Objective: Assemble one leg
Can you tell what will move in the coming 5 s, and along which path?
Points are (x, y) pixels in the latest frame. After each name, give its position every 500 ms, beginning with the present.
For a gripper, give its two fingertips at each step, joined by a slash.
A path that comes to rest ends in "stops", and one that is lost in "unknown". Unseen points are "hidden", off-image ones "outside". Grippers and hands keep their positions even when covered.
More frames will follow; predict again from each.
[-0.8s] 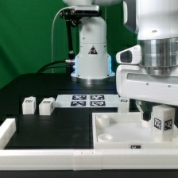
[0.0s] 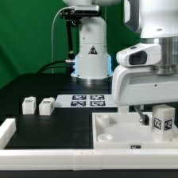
white table leg with markers: (163, 123) (163, 123) (163, 123) (163, 123) (163, 123) (163, 123) (163, 123) (164, 123) (161, 123) (154, 123) (146, 122)
white square tabletop: (134, 133) (134, 133) (134, 133) (134, 133) (134, 133) (134, 133) (134, 133) (134, 133) (132, 132) (128, 131) (123, 130)
gripper: (148, 124)/outside (153, 125)/(170, 122) (155, 124)/(169, 123) (156, 122)/(169, 124) (158, 121)/(171, 126) (150, 121)/outside (148, 124)/outside (147, 126)/(176, 122) (155, 125)/(168, 123) (153, 123)/(168, 124) (139, 121)/(151, 125)

